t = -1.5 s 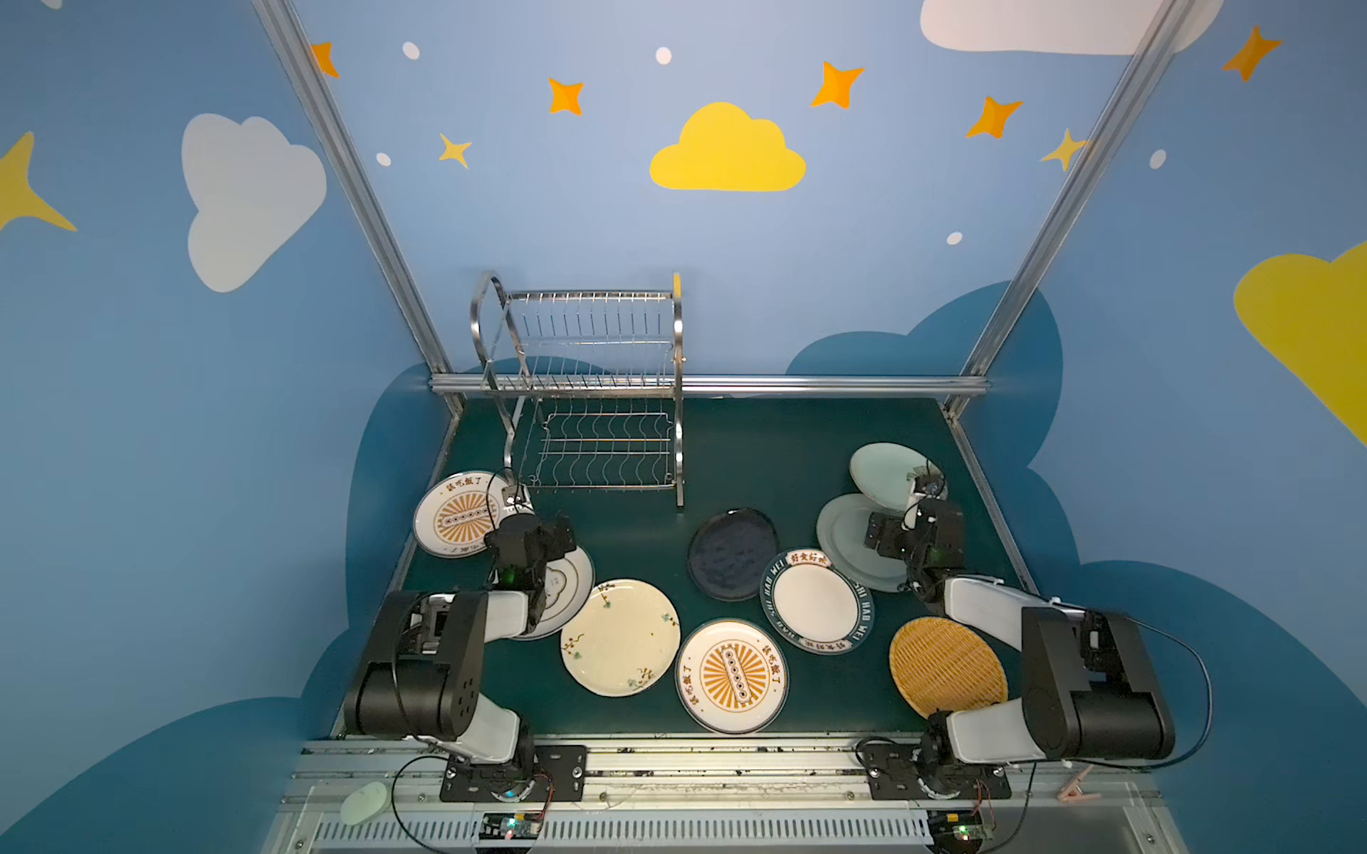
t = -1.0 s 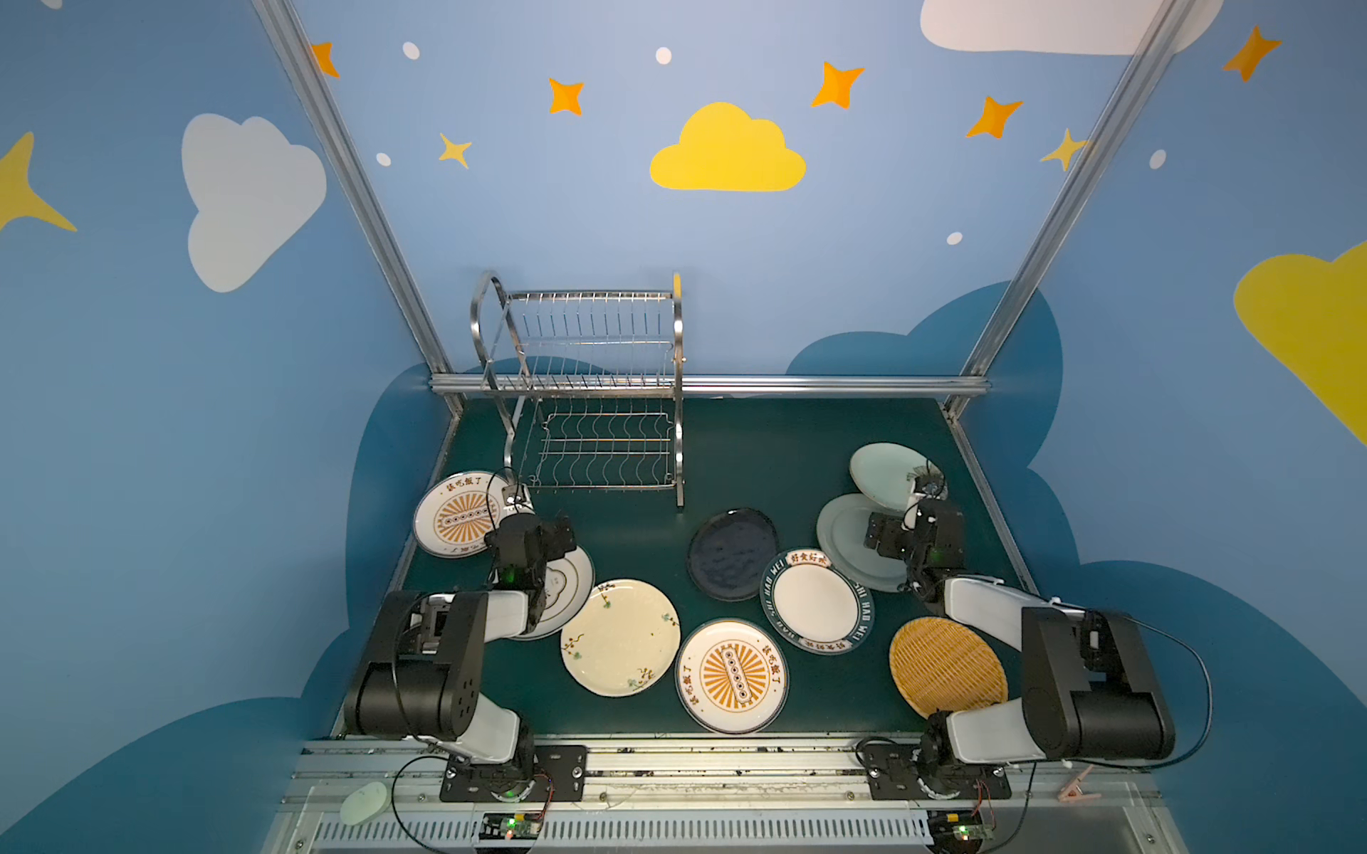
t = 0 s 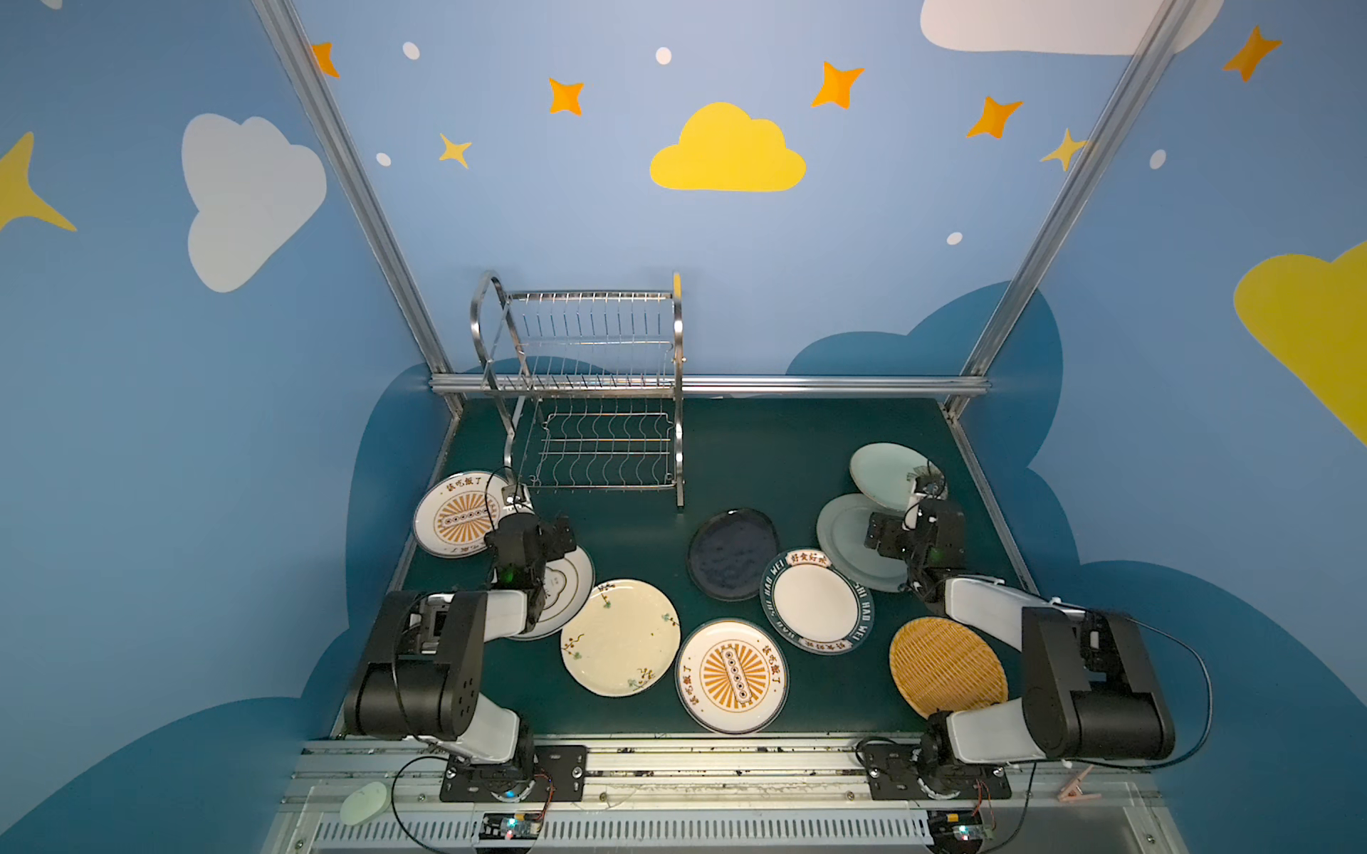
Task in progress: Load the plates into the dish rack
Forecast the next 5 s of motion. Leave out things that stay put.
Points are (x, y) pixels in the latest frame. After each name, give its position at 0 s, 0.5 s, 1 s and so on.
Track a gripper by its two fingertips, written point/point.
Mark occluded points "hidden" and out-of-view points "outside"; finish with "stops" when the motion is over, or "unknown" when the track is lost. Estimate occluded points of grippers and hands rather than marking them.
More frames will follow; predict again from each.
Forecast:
light green flower plate: (897, 478) (897, 478) (897, 478) (897, 478) (897, 478) (897, 478) (896, 477) (894, 474) (895, 466) (904, 439) (877, 445)
left gripper: (566, 519)/(536, 519) (580, 519)/(548, 515) (593, 519)/(560, 510) (607, 519)/(572, 506) (655, 519)/(621, 500) (674, 514)/(638, 495) (670, 508)/(634, 492) (666, 504)/(629, 489) (660, 502)/(624, 487) (651, 504)/(615, 489) (721, 524)/(704, 506)
right gripper: (871, 519)/(899, 512) (894, 518)/(916, 522) (917, 517)/(932, 532) (940, 517)/(948, 542) (932, 503)/(942, 536) (925, 490)/(936, 524) (922, 485)/(932, 512) (921, 485)/(930, 505) (922, 480)/(930, 494) (932, 455)/(936, 468) (906, 459)/(912, 470)

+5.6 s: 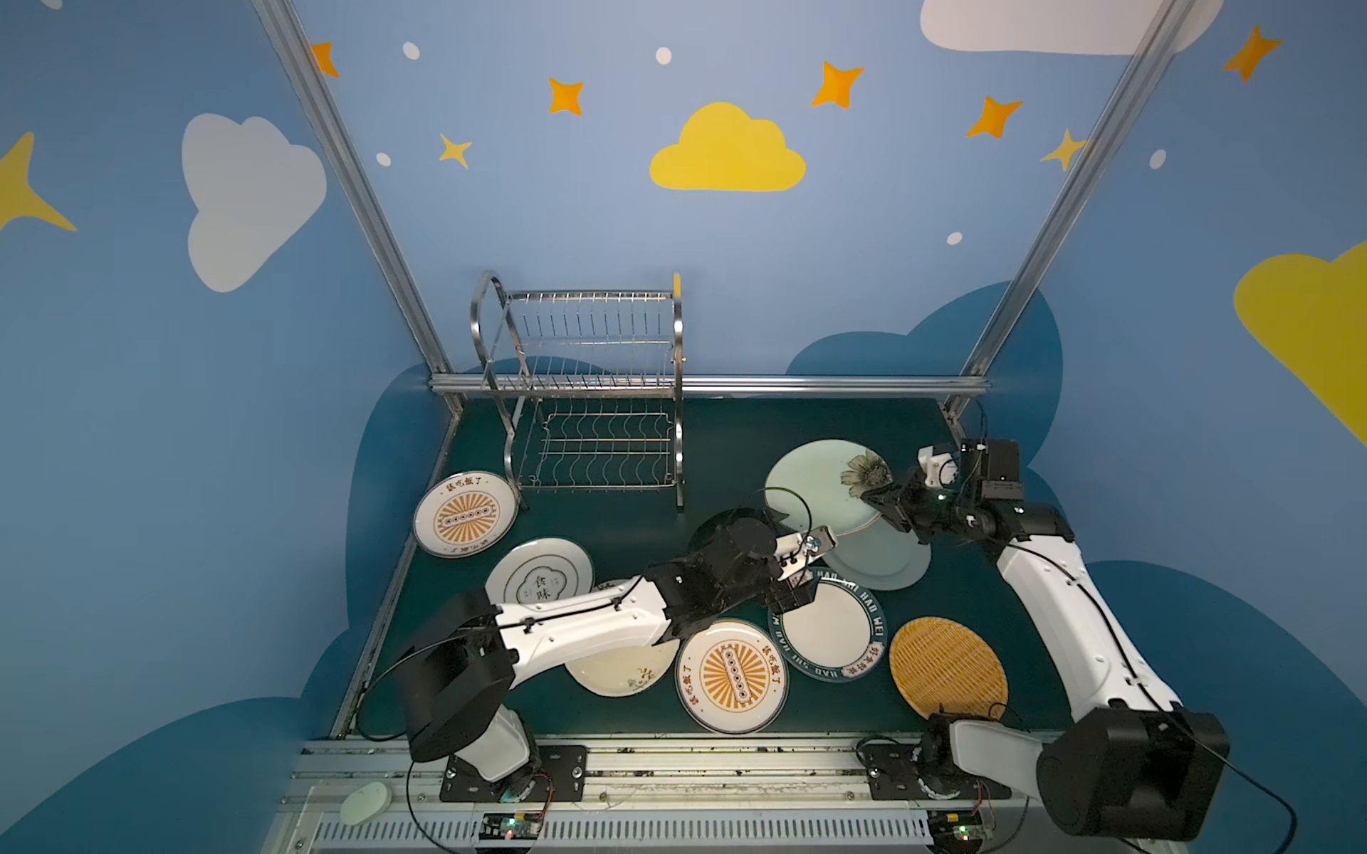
light green flower plate: (829, 487) (823, 502) (821, 514) (806, 521) (774, 527) (743, 533) (718, 510) (685, 417) (639, 322) (633, 315) (636, 310)
left gripper: (820, 562)/(801, 536) (820, 555)/(800, 529) (816, 551)/(801, 529) (803, 553)/(792, 539) (779, 557)/(769, 546) (755, 561)/(746, 552) (720, 542)/(709, 536) (687, 449)/(676, 445) (647, 331)/(634, 331) (642, 291)/(629, 291) (645, 281)/(632, 281)
right gripper: (863, 493)/(869, 504) (857, 507)/(863, 517) (853, 514)/(861, 526) (849, 504)/(860, 520) (843, 477)/(858, 501) (836, 450)/(857, 481) (835, 455)/(848, 485) (815, 488)/(830, 514) (792, 506)/(812, 532) (775, 519)/(793, 547) (757, 536)/(774, 562)

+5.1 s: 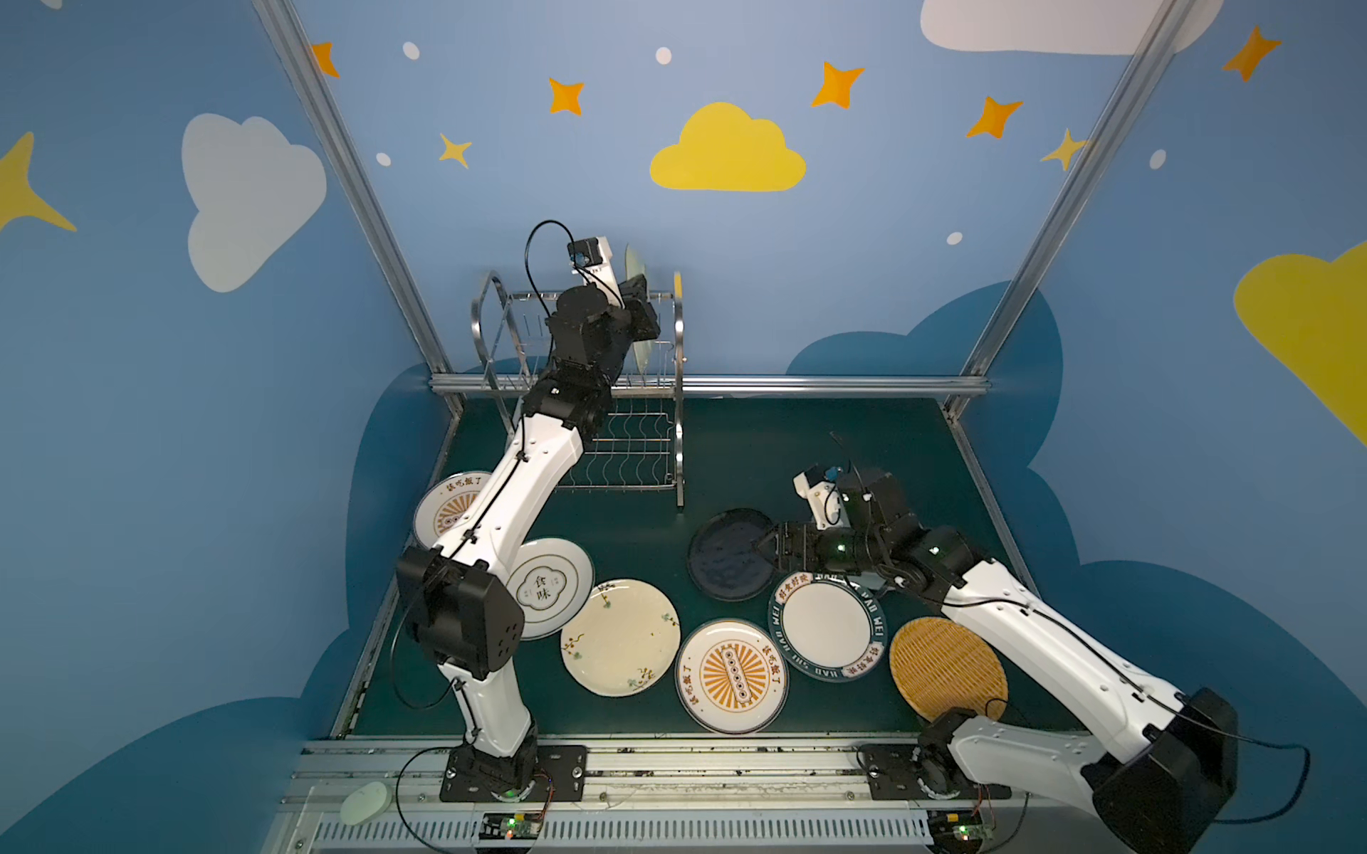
light green flower plate: (636, 310) (645, 303) (647, 313) (654, 317) stops
left gripper: (645, 280)/(632, 280) (651, 273)/(638, 273) (652, 282)/(640, 282) (662, 288)/(648, 288) (669, 288)/(654, 288) (672, 281)/(652, 281) (676, 266)/(646, 268) (664, 291)/(649, 275) (627, 389)/(593, 381) (607, 500)/(550, 504) (609, 564)/(553, 565)
right gripper: (754, 538)/(771, 564) (752, 541)/(769, 566) (752, 542)/(769, 566) (752, 542)/(769, 566) (752, 542)/(769, 566) (755, 539)/(772, 564) (766, 536)/(783, 562) (773, 532)/(790, 560) (780, 524)/(796, 556) (791, 520)/(806, 553) (807, 521)/(821, 554)

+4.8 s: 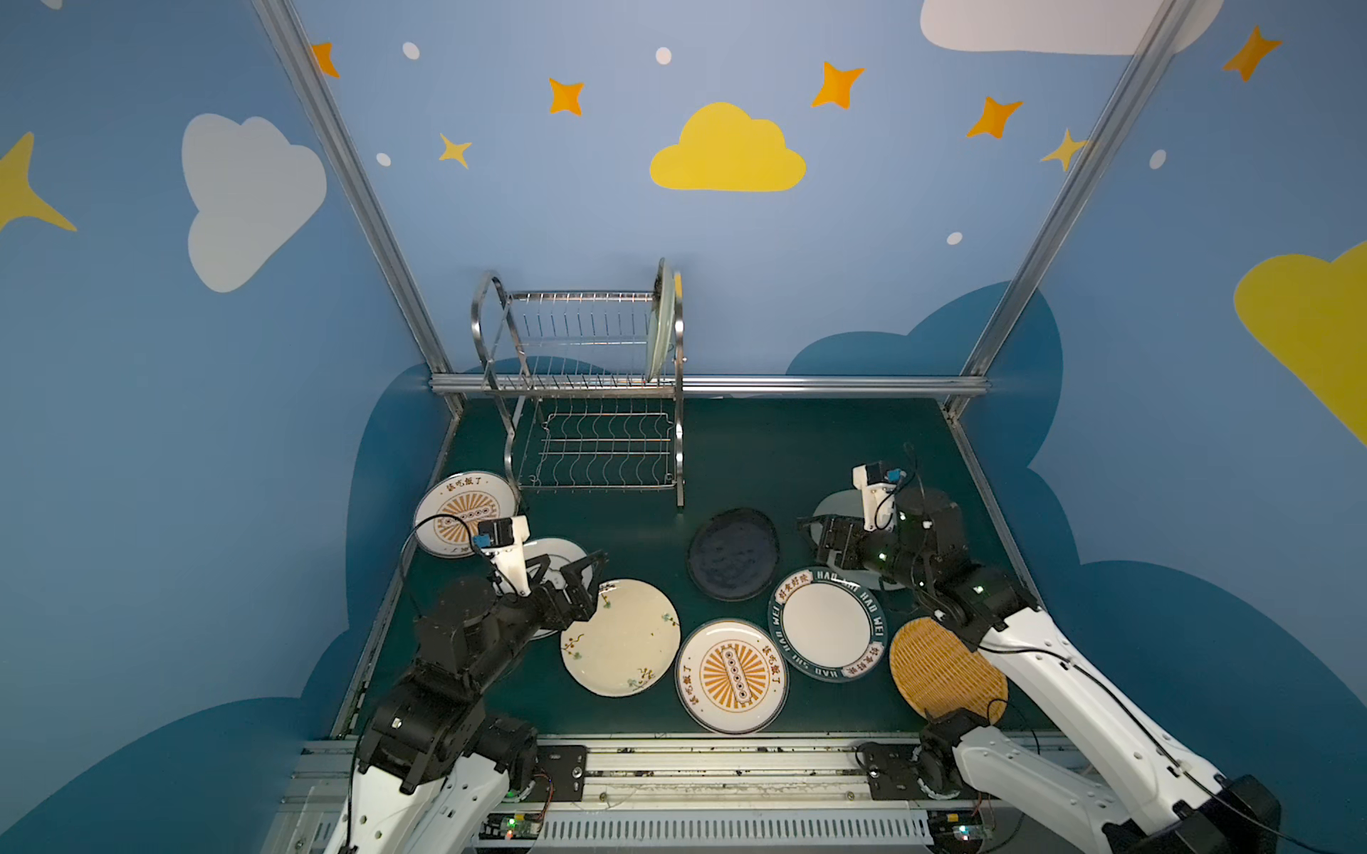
left gripper: (607, 555)/(547, 559) (613, 579)/(562, 574) (639, 596)/(590, 585) (638, 596)/(589, 585) (637, 596)/(588, 585) (636, 596)/(587, 585) stops
right gripper: (799, 519)/(814, 553) (818, 525)/(831, 555) (882, 532)/(897, 559) (893, 530)/(907, 561) (904, 529)/(917, 562) (911, 529)/(924, 566) (907, 540)/(921, 576) (895, 539)/(914, 580) (884, 549)/(901, 583) (880, 549)/(893, 568) (889, 542)/(897, 553)

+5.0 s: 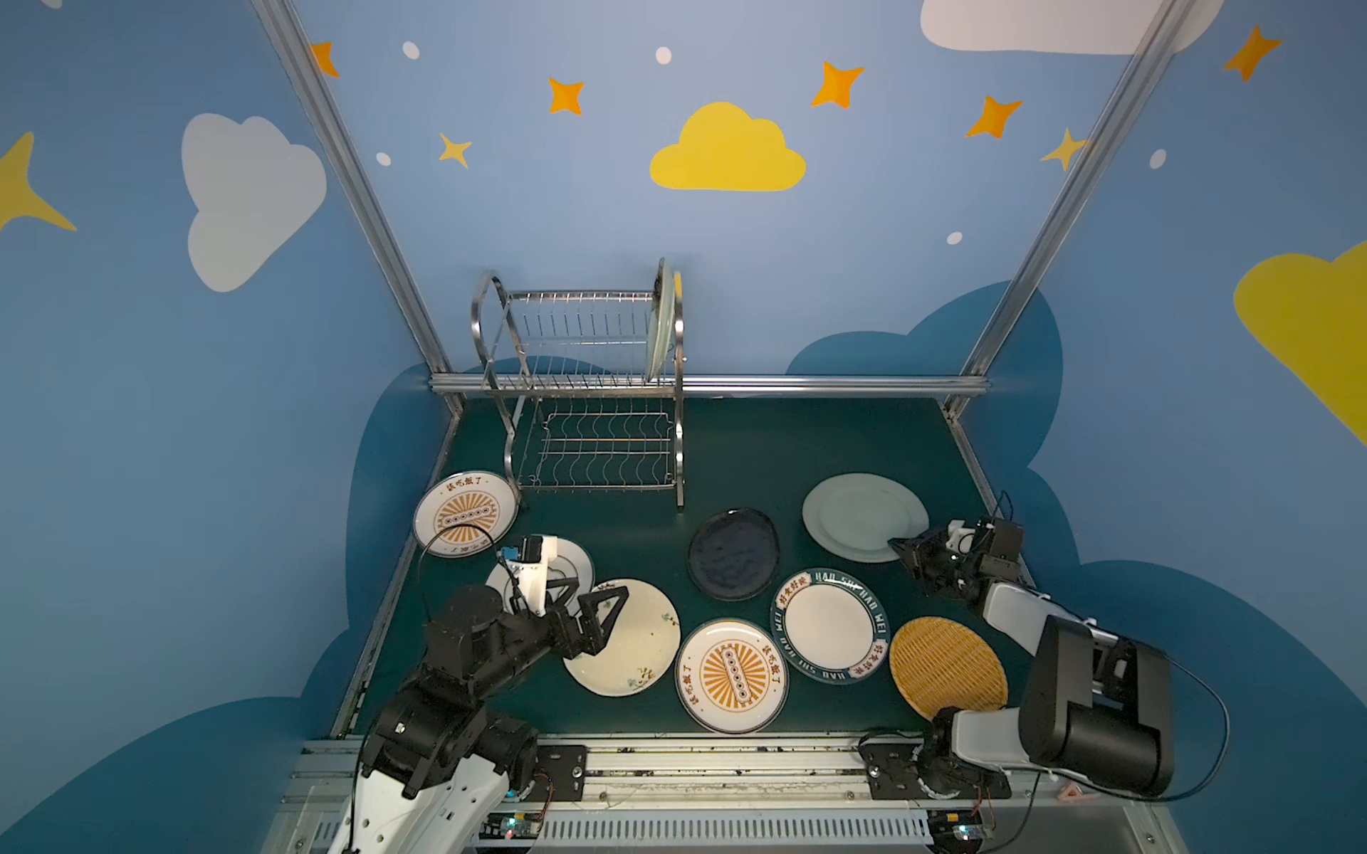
plain grey-green plate: (865, 517) (863, 487) (824, 493) (810, 510) (805, 515) (803, 517) (801, 517) (798, 520) (794, 526) (791, 539) (771, 551)
left gripper: (628, 589)/(579, 579) (624, 585)/(572, 576) (649, 576)/(600, 570) (767, 585)/(728, 559) (792, 576)/(771, 544) (803, 574)/(797, 547) (805, 570)/(804, 549) (802, 570)/(804, 552) (796, 573)/(800, 558) (794, 586)/(798, 573) (773, 599)/(777, 586)
right gripper: (889, 542)/(897, 553) (891, 512)/(897, 525) (859, 512)/(867, 525) (844, 525)/(854, 536) (839, 529)/(850, 540) (837, 530)/(848, 540) (835, 531)/(846, 542) (834, 529)/(845, 541) (830, 527)/(842, 542) (825, 515)/(845, 539) (824, 508)/(846, 538)

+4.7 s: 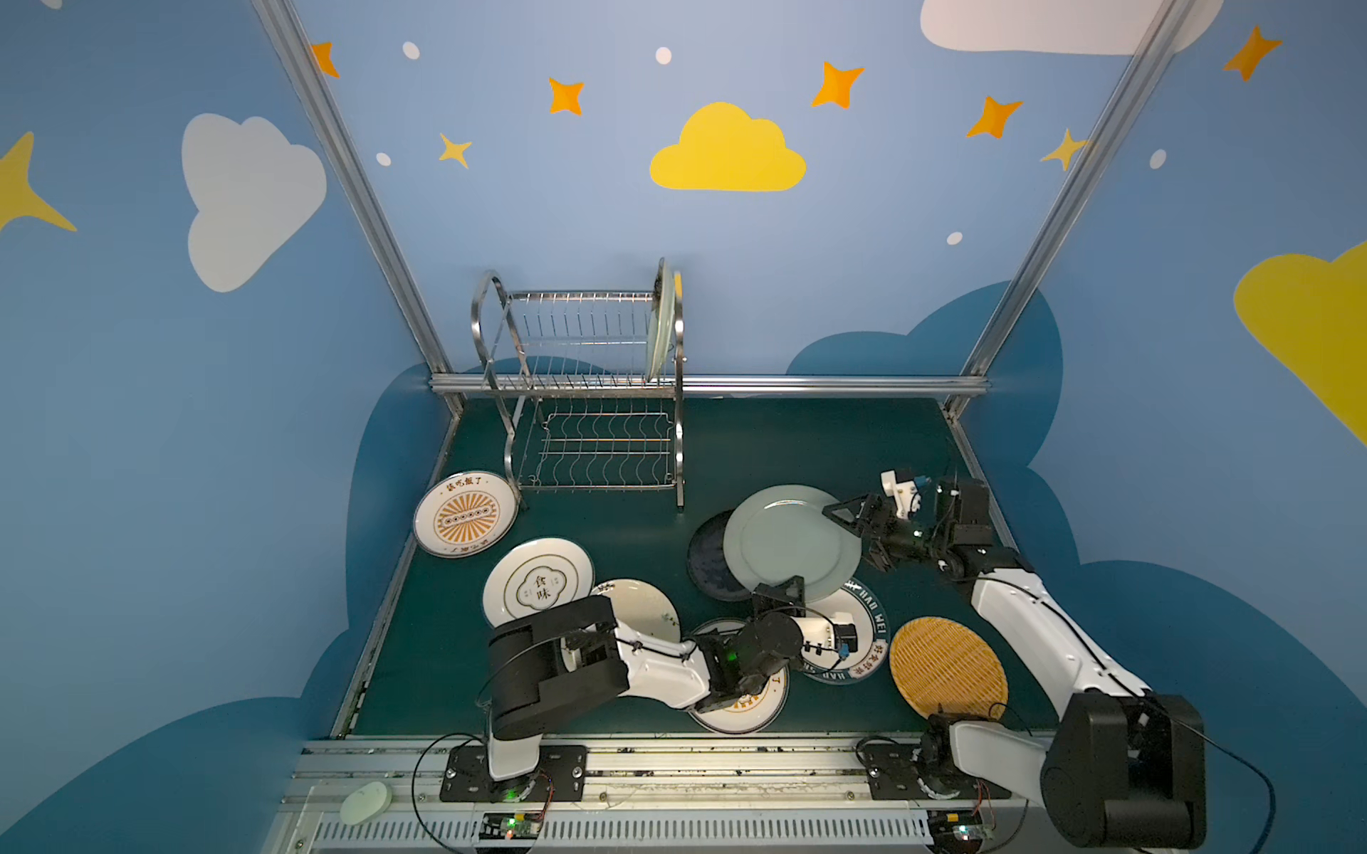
plain grey-green plate: (790, 544) (758, 555) (726, 549) (691, 471) (658, 376) (640, 350) (623, 324) (612, 304) (625, 307) (632, 312) (641, 313)
left gripper: (792, 591)/(797, 579) (760, 603)/(763, 590) (723, 601)/(722, 589) (671, 536)/(659, 529) (660, 431)/(645, 429) (645, 382)/(630, 380) (630, 334)/(615, 332) (620, 294)/(605, 292) (632, 294)/(619, 294) (640, 300)/(628, 300) (648, 304)/(635, 304)
right gripper: (822, 510)/(846, 538) (826, 507)/(846, 538) (823, 506)/(842, 539) (796, 516)/(821, 546) (765, 529)/(790, 555) (762, 538)/(772, 567) (759, 546)/(754, 578) (759, 552)/(740, 586) (771, 547)/(743, 582) stops

